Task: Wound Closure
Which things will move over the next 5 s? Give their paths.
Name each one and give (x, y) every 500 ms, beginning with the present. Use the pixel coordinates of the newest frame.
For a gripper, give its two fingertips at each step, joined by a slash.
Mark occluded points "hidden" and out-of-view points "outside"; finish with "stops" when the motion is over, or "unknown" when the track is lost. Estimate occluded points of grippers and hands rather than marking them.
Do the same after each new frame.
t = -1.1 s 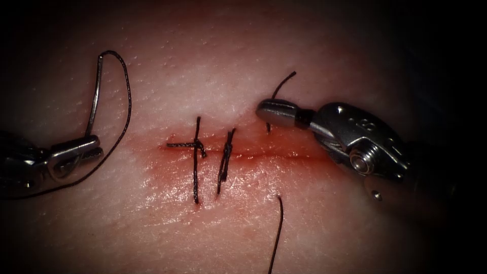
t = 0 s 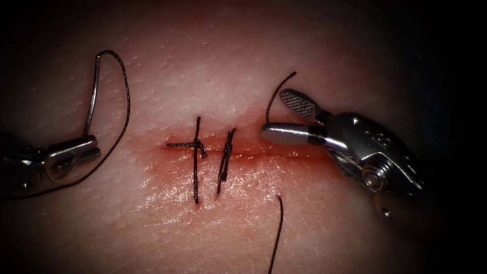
black suture thread: (273, 96) (273, 96) (273, 96) (276, 94) (282, 91) (287, 88) (289, 84) (289, 84) (287, 86) stops
left gripper: (96, 140)/(100, 152) (95, 140)/(100, 152) (95, 140)/(99, 153) (95, 140)/(100, 152) (97, 139)/(101, 151) (99, 138)/(103, 150) (100, 138)/(103, 150) (101, 137)/(105, 149) (101, 138)/(104, 150) (100, 135)/(104, 147) (102, 132)/(106, 144)
right gripper: (262, 130)/(280, 93) (272, 116)/(293, 85) (264, 102)/(286, 75) (259, 88)/(275, 69) (264, 74)/(270, 67) (270, 67)/(273, 63) (274, 60)/(278, 54) (275, 58)/(279, 53) (270, 59)/(291, 32) (282, 72)/(306, 36) (291, 91)/(316, 52)

